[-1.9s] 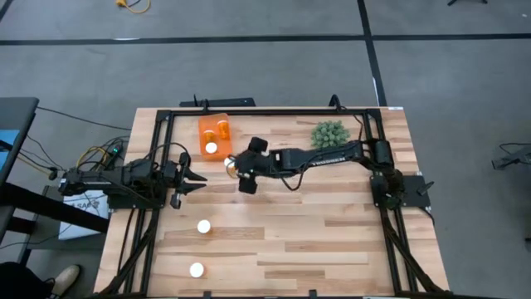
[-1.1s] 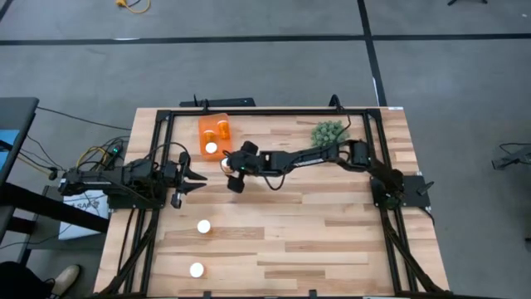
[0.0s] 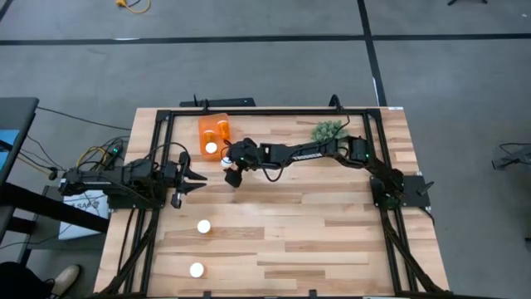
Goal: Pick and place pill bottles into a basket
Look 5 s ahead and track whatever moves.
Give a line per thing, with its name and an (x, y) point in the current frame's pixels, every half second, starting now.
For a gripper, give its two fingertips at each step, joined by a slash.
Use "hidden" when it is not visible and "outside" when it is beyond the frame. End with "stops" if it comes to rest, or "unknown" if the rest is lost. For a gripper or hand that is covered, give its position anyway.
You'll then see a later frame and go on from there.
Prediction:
orange pill bottle with white cap: (228, 165) (227, 165) (226, 163) (222, 155) (218, 147) (218, 144) (221, 145) stops
robot's right gripper: (224, 170)/(230, 157) (222, 171)/(229, 156) (221, 169)/(227, 155) (221, 168)/(225, 158) (212, 158)/(215, 147) (214, 141)/(219, 131) (214, 140)/(220, 131) (215, 148)/(222, 138) (213, 151)/(219, 140) (215, 162)/(219, 149) (223, 208)/(220, 193)

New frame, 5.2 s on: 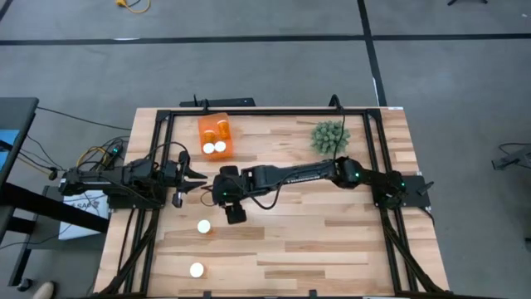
robot's right gripper: (223, 208)/(220, 193) (220, 226)/(216, 210) (206, 231)/(202, 215) (203, 230)/(201, 216) (205, 219)/(204, 214) (211, 223)/(210, 206) (212, 234)/(210, 215) (208, 233)/(205, 215) (206, 235)/(204, 217) (207, 237)/(204, 219) (214, 233)/(210, 214)

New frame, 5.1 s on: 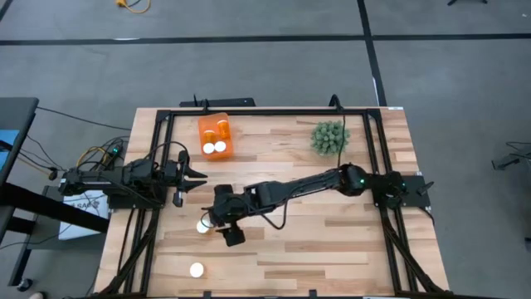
robot's right gripper: (216, 231)/(212, 213) (230, 219)/(225, 197) (259, 206)/(253, 183) (294, 191)/(287, 166) (327, 196)/(319, 173) (343, 201)/(334, 180) (347, 201)/(338, 182) (344, 202)/(336, 184) (337, 193)/(332, 174) (328, 183)/(326, 166) (325, 180)/(326, 164)

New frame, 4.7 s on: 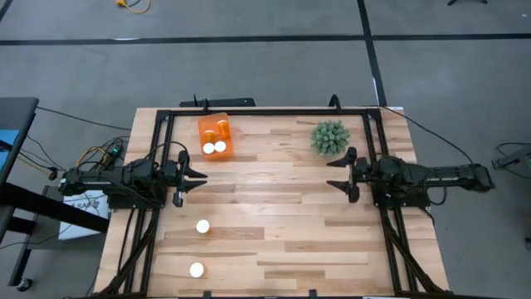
robot's left gripper: (207, 178)/(207, 182) (207, 178)/(207, 182) (207, 175)/(207, 179) (204, 165)/(204, 169) (194, 172)/(193, 176) (206, 160)/(207, 164) (216, 171)/(216, 175) (211, 193)/(210, 203) (206, 207)/(206, 220) (204, 216)/(205, 229) (205, 218)/(206, 231)

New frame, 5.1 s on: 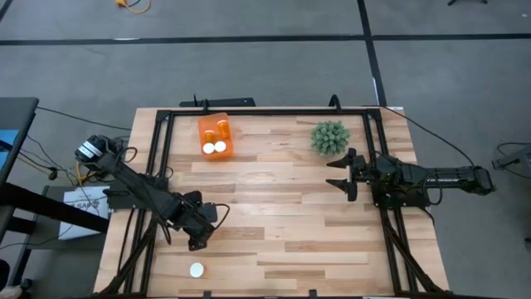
orange pill bottle with white cap: hidden hidden hidden (213, 238) (215, 238) hidden hidden hidden hidden (217, 182) (212, 158)
robot's left gripper: (205, 217)/(207, 231) (205, 218)/(207, 231) (204, 219)/(206, 232) (203, 220)/(205, 233) (208, 224)/(216, 233) (207, 244)/(219, 248) (211, 242)/(223, 242) (218, 244)/(229, 245) (224, 229)/(232, 230) (218, 191)/(226, 193) (210, 152)/(219, 154)

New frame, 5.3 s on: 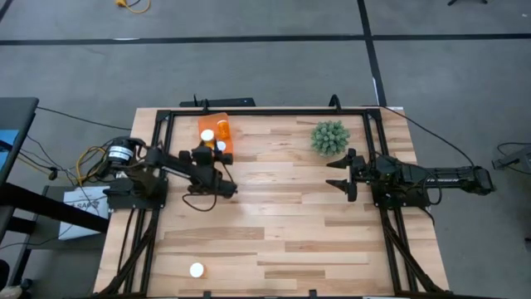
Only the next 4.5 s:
orange pill bottle with white cap: (208, 140) (213, 130) (222, 123) (222, 122) (222, 122) stops
robot's left gripper: (206, 139)/(215, 140) (210, 132)/(219, 132) (220, 124)/(229, 124) (220, 124)/(229, 124) (222, 126)/(230, 126) (221, 127)/(233, 127) (224, 124)/(237, 126) (236, 150)/(248, 155) (244, 183)/(253, 194) (233, 222)/(238, 237)

